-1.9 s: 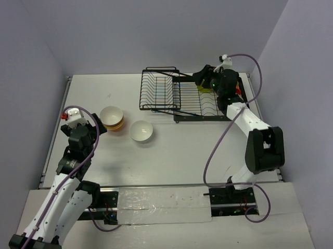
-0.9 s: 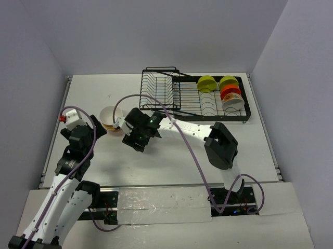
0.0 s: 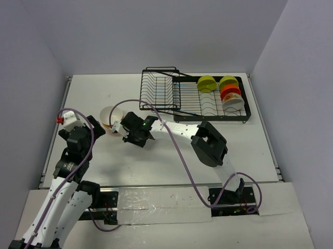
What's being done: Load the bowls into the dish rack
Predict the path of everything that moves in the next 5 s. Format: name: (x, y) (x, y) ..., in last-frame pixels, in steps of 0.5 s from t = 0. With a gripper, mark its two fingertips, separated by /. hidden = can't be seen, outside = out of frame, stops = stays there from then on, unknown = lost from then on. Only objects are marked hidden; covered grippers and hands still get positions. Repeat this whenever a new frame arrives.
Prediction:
white bowl: hidden hidden hidden hidden (180, 136) (180, 135) (181, 133) (195, 102) (196, 90) (195, 88) (198, 91)
robot's right gripper: (138, 145)/(139, 142) (141, 143)/(142, 143) (159, 151)/(160, 150) (171, 145)/(172, 144) (170, 146)/(175, 142) (170, 146)/(174, 142) (173, 143)/(173, 143) (187, 101)/(187, 101) (192, 87)/(192, 87) (192, 84)/(192, 84) (195, 86)/(195, 86)

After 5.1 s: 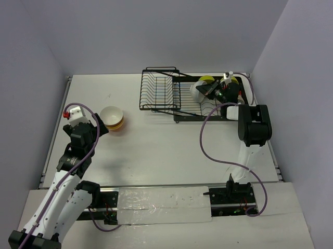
white bowl: (199, 91) (198, 91) (201, 91) (202, 91) (204, 91) (205, 90) (207, 91) stops
robot's left gripper: (84, 129)/(102, 121) (83, 128)/(101, 121) (83, 128)/(101, 120) (82, 128)/(100, 120) (82, 128)/(100, 120) (82, 128)/(100, 120) (82, 128)/(100, 120) (86, 130)/(103, 122) (91, 123)/(107, 114) (94, 124)/(107, 118) (102, 120)/(103, 120)
robot's right gripper: (197, 86)/(197, 86) (198, 86)/(198, 86) (200, 87)/(200, 87) (202, 86)/(202, 86) (201, 85)/(201, 85) (204, 86)/(204, 87) (201, 88)/(204, 92) (198, 92)/(205, 96) (198, 97)/(212, 100) (203, 107)/(218, 107) (203, 110)/(219, 110)

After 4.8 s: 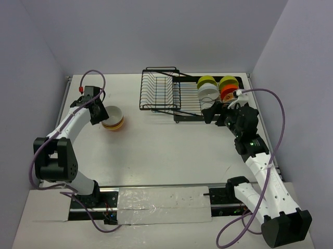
red bowl with white interior: (111, 117) (113, 116) (114, 105) (139, 121) (152, 131) (153, 131) (153, 131) (153, 132) hidden (181, 130) (191, 104)
robot's left gripper: (99, 122)/(106, 119) (103, 119)/(103, 119) (103, 107)/(103, 107) (129, 118)/(129, 118) (143, 128)/(143, 128) (145, 126)/(145, 126) (145, 126)/(145, 126) (144, 128)/(144, 128) (137, 119)/(151, 124) (104, 108)/(124, 105) (83, 120)/(102, 113)
robot's right gripper: (203, 110)/(219, 110) (203, 112)/(219, 111) (189, 114)/(205, 108) (168, 136)/(176, 120) (159, 150)/(162, 135) (156, 152)/(157, 138) (154, 150)/(155, 142) (152, 146)/(152, 146) (158, 155)/(158, 155) (174, 142)/(174, 142) (186, 107)/(187, 107)

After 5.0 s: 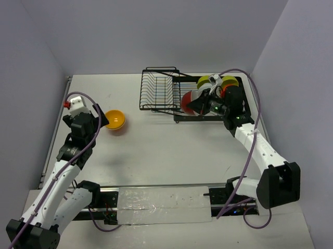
red bowl with white interior: (191, 103) (197, 99) (201, 103) (202, 103) (201, 104) (202, 103) (205, 103) (207, 103) (210, 102) stops
robot's left gripper: (83, 120)/(102, 112) (84, 113)/(101, 104) (86, 109)/(104, 101) (87, 110)/(105, 101) (88, 110)/(106, 102) (88, 110)/(106, 102) (88, 109)/(106, 101) (88, 109)/(106, 101) (89, 108)/(107, 101) (89, 110)/(107, 102) (96, 117)/(112, 108)
robot's right gripper: (187, 104)/(187, 104) (194, 96)/(194, 96) (199, 98)/(199, 99) (201, 97)/(202, 97) (201, 98)/(201, 98) (203, 97)/(203, 97) (206, 98)/(206, 98) (208, 98)/(208, 99) (209, 100)/(210, 102) (208, 96)/(213, 101) (208, 91)/(220, 94)

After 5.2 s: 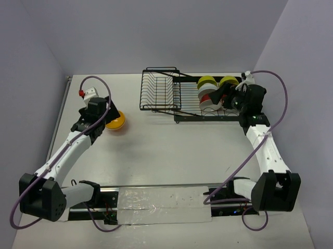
yellow bowl: (114, 120) (114, 120) (114, 120) (114, 120) (114, 121) (113, 120) (117, 93) (135, 73) (159, 67) (161, 71) (158, 77)
robot's left gripper: (98, 119)/(115, 111) (106, 116)/(120, 112) (120, 121)/(130, 120) (122, 120)/(129, 120) (125, 121)/(126, 121) (124, 120)/(124, 120) (123, 94)/(123, 94) (148, 62)/(148, 62) (161, 63)/(161, 63) (160, 69)/(160, 69) (155, 74)/(155, 74)
robot's right gripper: (209, 94)/(222, 97) (207, 113)/(220, 115) (206, 118)/(220, 118) (206, 119)/(220, 119) (207, 119)/(222, 119) (207, 119)/(222, 119) (207, 119)/(223, 119) (208, 120)/(223, 120) stops

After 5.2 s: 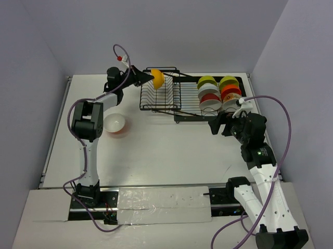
orange bowl with white interior: (114, 123) (114, 123) (114, 123) (114, 123) (114, 123) (114, 123) (114, 123) (113, 125) (116, 104) (143, 84) (162, 76)
robot's left gripper: (153, 76)/(153, 76) (148, 77)/(148, 77) (143, 81)/(144, 81) (136, 85)/(139, 80) (113, 90)/(124, 83) (110, 118)/(127, 115) (120, 124)/(129, 123) (124, 124)/(127, 124) (124, 112)/(124, 112) (148, 68)/(148, 68) (167, 82)/(167, 82)

